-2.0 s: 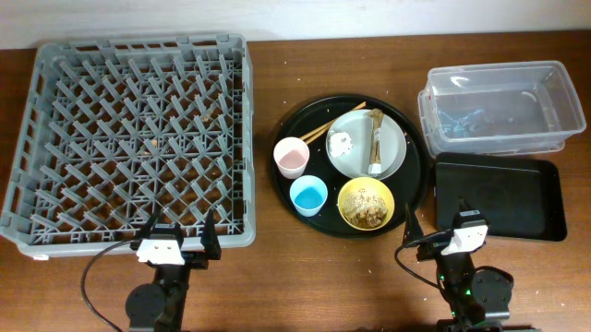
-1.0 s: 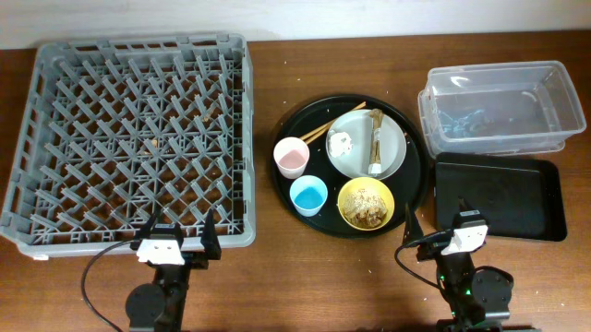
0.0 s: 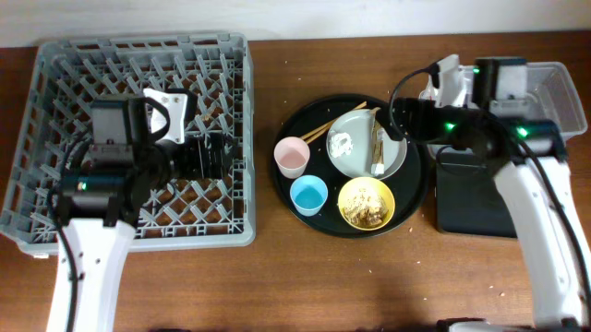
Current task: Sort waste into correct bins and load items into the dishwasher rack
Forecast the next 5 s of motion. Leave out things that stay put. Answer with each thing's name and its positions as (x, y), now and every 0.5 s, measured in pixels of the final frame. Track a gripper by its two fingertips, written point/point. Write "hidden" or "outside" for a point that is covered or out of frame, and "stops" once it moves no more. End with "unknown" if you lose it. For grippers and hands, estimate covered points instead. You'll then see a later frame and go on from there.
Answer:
gold wrapper: (376, 141) (399, 141) (486, 131) (506, 135) (506, 135) (506, 135) (506, 135) hidden hidden hidden (506, 135)
crumpled white napkin: (340, 144) (340, 144) (340, 144) hidden (469, 124) (470, 127) (470, 127) hidden hidden hidden (470, 127)
blue cup: (308, 196) (308, 196) (308, 196) (308, 196) (308, 196) (308, 196) (315, 189) (247, 183) (179, 178) (121, 188) (124, 190)
robot's left gripper: (189, 145)/(235, 146) (197, 147)/(241, 146) (197, 147)/(240, 146) (197, 147)/(241, 146) (197, 157)/(241, 156) (184, 160)/(232, 163) (221, 156)/(252, 154) (264, 152)/(268, 163) (255, 155)/(266, 158) (108, 197)/(133, 176) (158, 160)/(199, 153)
robot's right gripper: (376, 117)/(412, 120) (390, 135)/(391, 135) (421, 90)/(440, 102) (346, 148)/(348, 148) (465, 89)/(493, 106) (335, 206)/(356, 200) (334, 187)/(334, 187) (290, 141)/(290, 141) (299, 131)/(308, 118) (347, 149)/(370, 145) (303, 152)/(311, 151)

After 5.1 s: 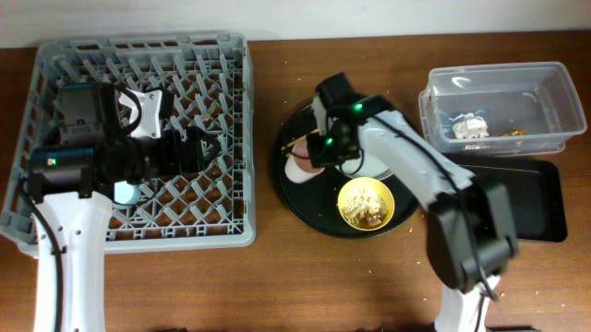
pink cup: (304, 161) (281, 142) (213, 162) (168, 190) (168, 192) (168, 194) (168, 194) (168, 194) (168, 194) hidden (168, 194)
yellow bowl: (366, 204) (366, 204) (366, 204) (380, 193) (411, 171) (443, 157) (479, 166) (475, 175) (354, 206) (340, 196) (340, 196)
robot's left gripper: (178, 156)/(218, 149) (296, 152)/(301, 163) (144, 183)/(175, 170) (158, 192)/(200, 173) (173, 141)/(222, 136) (173, 143)/(222, 137) (173, 143)/(222, 138) (173, 144)/(222, 138) (176, 144)/(224, 138) (275, 113)/(302, 124) (303, 126)/(310, 131)
robot's right gripper: (314, 160)/(315, 160) (290, 134)/(290, 134) (348, 151)/(369, 150) (349, 156)/(372, 153) (339, 210)/(345, 208) (464, 147)/(464, 147) (476, 164)/(476, 164) (486, 166)/(486, 166) (327, 201)/(328, 200) (396, 148)/(418, 156) (396, 156)/(419, 163)

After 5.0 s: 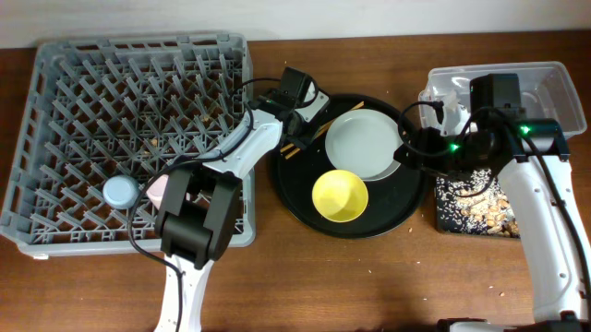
wooden chopstick: (325, 131) (315, 132) (269, 128) (228, 126) (230, 134) (221, 136) (220, 136) (220, 136) hidden (220, 136) (220, 136)
wooden chopstick: (322, 128) (312, 128) (282, 122) (258, 106) (258, 106) (258, 106) (260, 101) (257, 96) (226, 128) (221, 135) (221, 135)
robot's left gripper: (304, 126)/(310, 130) (299, 144)/(299, 144) (273, 138)/(273, 138) (224, 140)/(242, 137) (257, 112)/(272, 114) (260, 115)/(275, 117) (263, 114)/(271, 114) (257, 103)/(257, 103) (206, 120)/(229, 120) (252, 143)/(286, 148) (324, 197)/(334, 199)
robot's right gripper: (396, 156)/(419, 163) (396, 156)/(419, 163) (396, 155)/(419, 162) (396, 155)/(419, 162) (396, 155)/(419, 162) (396, 155)/(419, 162) (396, 155)/(419, 163) (396, 156)/(419, 163) (396, 157)/(419, 164) (400, 160)/(429, 168) (423, 157)/(450, 170)

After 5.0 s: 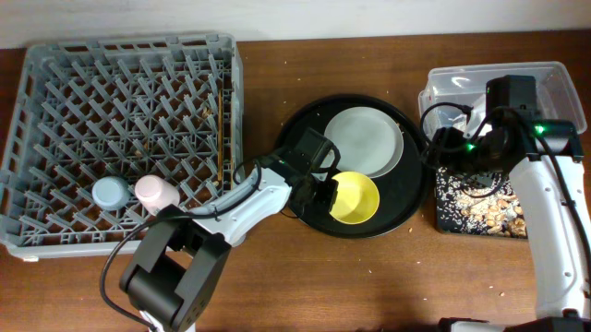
yellow bowl: (352, 197) (255, 150) (119, 132) (136, 148) (143, 153) hidden hidden (143, 153) stops
pale grey plate: (363, 142) (363, 142) (363, 142) (363, 142) (314, 126) (209, 103) (189, 131) stops
robot's left gripper: (323, 197)/(336, 200) (134, 131)/(134, 131) (92, 131)/(92, 131) (196, 114)/(224, 109) (331, 153)/(331, 153) (129, 105)/(129, 105) (160, 118)/(203, 119) (120, 220)/(188, 224) (117, 264)/(183, 269) stops
robot's right gripper: (423, 157)/(450, 170) (423, 157)/(450, 170) (422, 157)/(450, 170) (422, 155)/(450, 168) (422, 155)/(450, 168) (422, 155)/(450, 168) (418, 158)/(443, 169) (429, 188)/(479, 183) (403, 217)/(452, 197) (398, 212)/(446, 193) (398, 212)/(446, 193)

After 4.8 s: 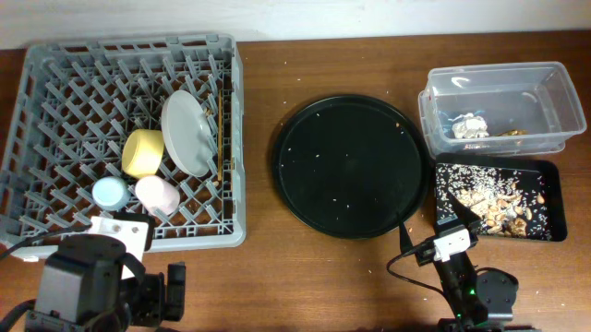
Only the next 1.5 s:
robot's left gripper: (117, 264)/(183, 269) (107, 158)/(174, 159) (147, 201)/(201, 202) (157, 209)/(208, 211)

